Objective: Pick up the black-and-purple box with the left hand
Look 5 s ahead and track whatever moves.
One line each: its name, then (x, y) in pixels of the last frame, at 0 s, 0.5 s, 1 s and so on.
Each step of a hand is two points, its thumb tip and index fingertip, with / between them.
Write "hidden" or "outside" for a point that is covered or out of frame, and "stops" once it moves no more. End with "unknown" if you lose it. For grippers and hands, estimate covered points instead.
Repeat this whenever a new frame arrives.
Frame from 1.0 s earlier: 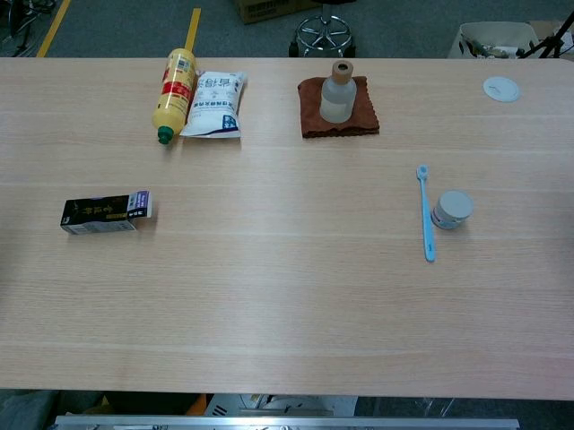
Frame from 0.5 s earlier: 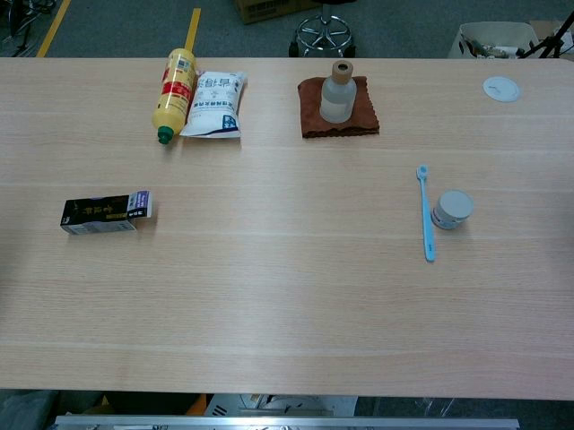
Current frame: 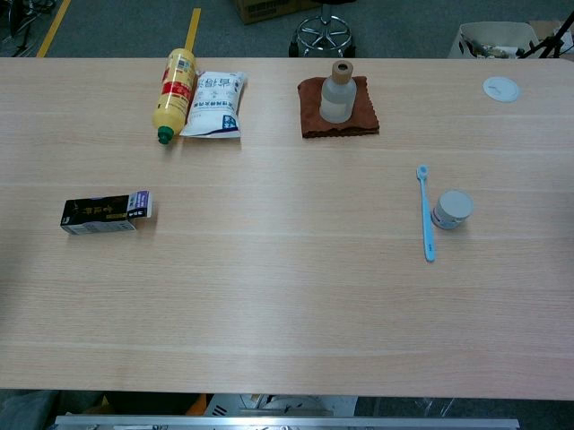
left robot hand: outside (0, 235)/(7, 172) (42, 245)/(59, 184) (60, 246)/(79, 187) (75, 244)/(94, 187) (79, 238)/(97, 185) (78, 232)/(93, 183) (73, 232)/(88, 183) (74, 228)/(89, 180) (73, 224)/(86, 179) (77, 222)/(89, 187)

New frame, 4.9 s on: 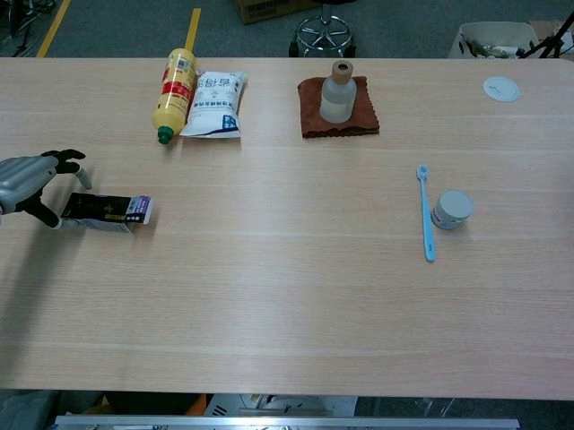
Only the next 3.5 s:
black-and-purple box: (106, 211) (109, 210) (109, 207) (102, 200) (89, 183) (72, 158) (65, 146) (60, 163)
left robot hand: (76, 223)/(89, 187) (79, 217)/(91, 187) (77, 210)/(91, 180) (70, 200)/(87, 168) (56, 184)/(77, 150) (33, 152)/(61, 118) (22, 141)/(51, 104) (19, 163)/(41, 126)

